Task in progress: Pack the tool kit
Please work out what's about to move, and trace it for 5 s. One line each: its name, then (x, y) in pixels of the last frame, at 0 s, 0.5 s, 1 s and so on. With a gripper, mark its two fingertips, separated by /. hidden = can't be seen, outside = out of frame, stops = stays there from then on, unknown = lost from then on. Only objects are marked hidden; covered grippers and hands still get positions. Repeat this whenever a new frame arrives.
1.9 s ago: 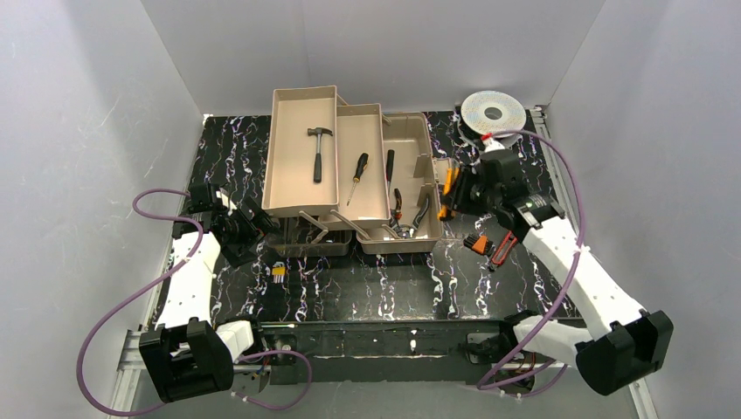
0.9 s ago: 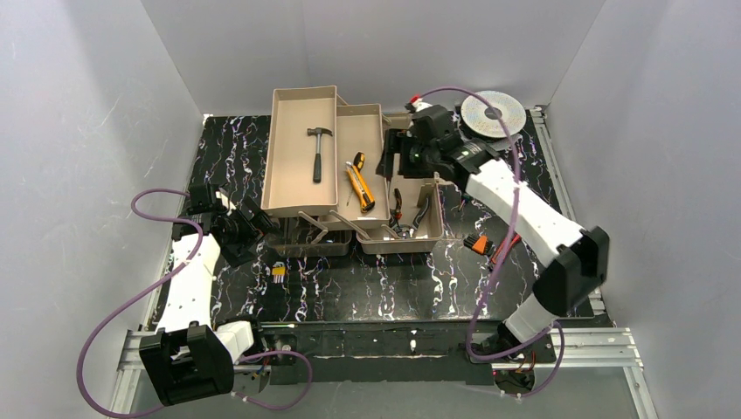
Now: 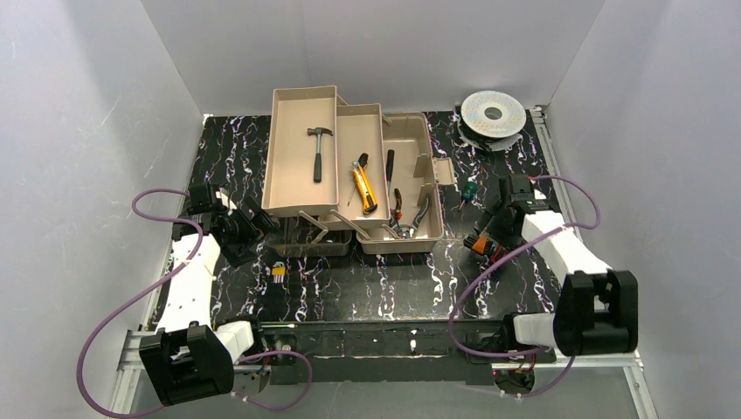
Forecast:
orange hex key set: (478, 244) (476, 243) (475, 240) (474, 233) (429, 185) (349, 163) (310, 164) (300, 172) stops
robot's right gripper: (482, 234)/(506, 250) (480, 237)/(491, 244) (486, 238)/(489, 240) (489, 226)/(489, 226) (434, 175)/(434, 175) (346, 151)/(346, 151) (305, 151)/(316, 147) (330, 157)/(355, 148) (446, 199)/(473, 202) (488, 227)/(515, 242) (494, 242)/(514, 259)

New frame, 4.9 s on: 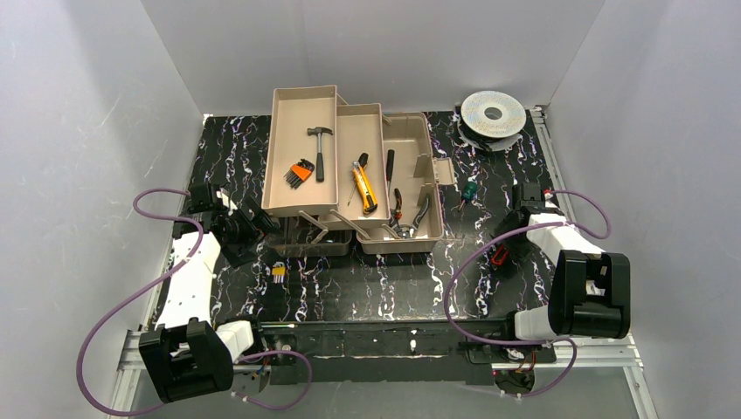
red utility knife: (505, 248) (493, 223) (476, 200) (430, 199) (401, 199) stops
robot's left gripper: (257, 256)/(282, 232) (257, 256)/(282, 232) (257, 256)/(282, 232) (257, 256)/(282, 232) (256, 256)/(281, 232) (235, 260)/(262, 235) (220, 255)/(243, 225) (241, 224)/(254, 194) (257, 219)/(264, 197) (269, 214)/(274, 206) (260, 206)/(261, 205)
robot's right gripper: (498, 243)/(514, 256) (504, 235)/(509, 240) (467, 195)/(473, 198) (409, 178)/(421, 179) (407, 167)/(431, 169) (428, 193)/(451, 196) (440, 198)/(440, 198) (431, 194)/(450, 198) (423, 204)/(439, 206) stops

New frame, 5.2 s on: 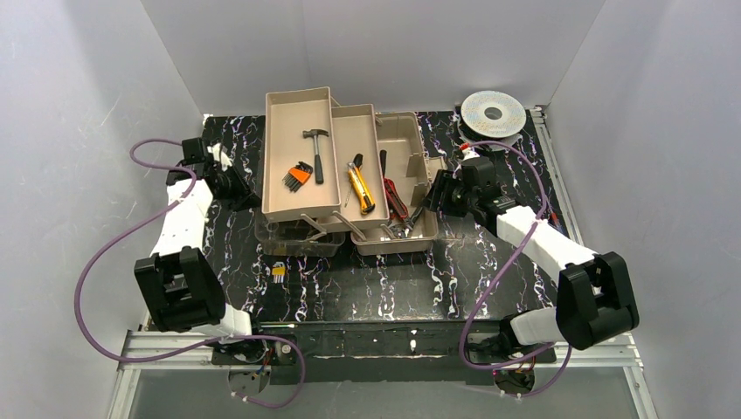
yellow utility knife: (360, 188) (366, 188) (374, 186) (383, 185) hidden hidden hidden hidden hidden hidden hidden
orange hex key set: (298, 176) (309, 173) (324, 170) hidden hidden (376, 176) hidden hidden hidden hidden (357, 207)
beige toolbox with translucent lid: (347, 176) (347, 175) (348, 173) (355, 166) (367, 162) (379, 165) (390, 172) (390, 172) (386, 175) (374, 183) (365, 191)
robot's left gripper: (258, 203)/(259, 202) (257, 192)/(259, 192) (265, 178)/(267, 178) (293, 148)/(295, 149) (351, 138)/(352, 139) (421, 163)/(444, 188) (343, 153)/(382, 155) (341, 184)/(371, 173) (350, 191)/(377, 179) (339, 213)/(366, 205) (318, 236)/(349, 229)
robot's right gripper: (423, 203)/(438, 205) (424, 200)/(440, 203) (427, 197)/(443, 200) (430, 196)/(446, 200) (480, 184)/(504, 200) (507, 195)/(531, 217) (471, 195)/(493, 209) (435, 177)/(452, 183) (413, 188)/(431, 193) (399, 200)/(419, 204) (386, 215)/(407, 216)

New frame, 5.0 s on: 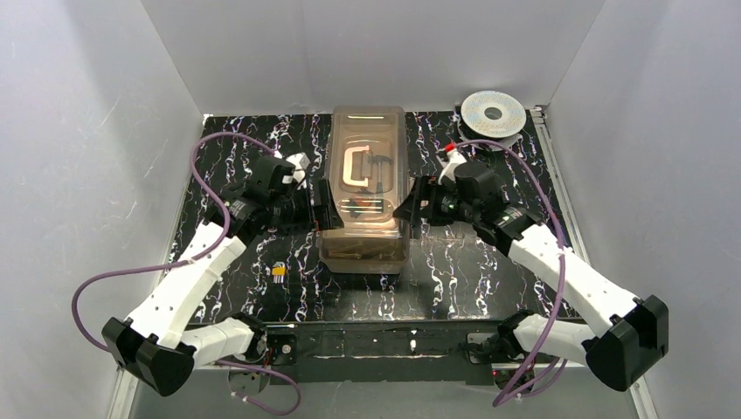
robot's left gripper: (309, 229)/(342, 223) (310, 194)/(345, 189) (318, 180)/(351, 173) (327, 167)/(357, 157) (328, 170)/(357, 160) (328, 170)/(357, 160) (328, 171)/(357, 159) (328, 171)/(356, 159) (326, 169)/(353, 156) (323, 166)/(351, 153) (272, 161)/(304, 145)
robot's right gripper: (395, 212)/(418, 212) (443, 200)/(467, 209) (442, 210)/(453, 219) (418, 196)/(419, 198) (405, 183)/(405, 185) (405, 190)/(406, 191) (411, 192)/(415, 192) (420, 199)/(425, 198) (405, 201)/(408, 201) (401, 196)/(404, 197) (432, 173)/(451, 179)

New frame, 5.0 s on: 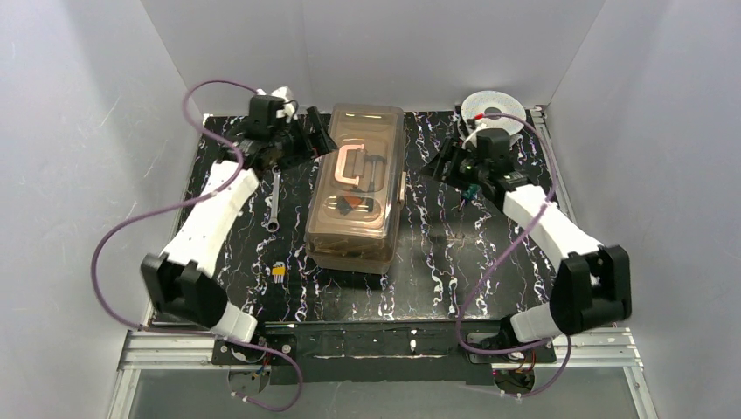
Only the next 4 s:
beige toolbox with translucent lid: (357, 190) (357, 190) (375, 191) stops
robot's left gripper: (304, 159)/(335, 146) (264, 217)/(292, 196) (301, 230)/(331, 216) (261, 222)/(294, 214) (249, 217)/(283, 211) (240, 222)/(273, 211) (250, 208)/(279, 205) stops
robot's right gripper: (421, 171)/(438, 177) (450, 189)/(471, 196) (470, 198)/(494, 206) (477, 197)/(502, 199) (488, 205)/(514, 207) (500, 202)/(527, 209) (492, 202)/(520, 206) stops

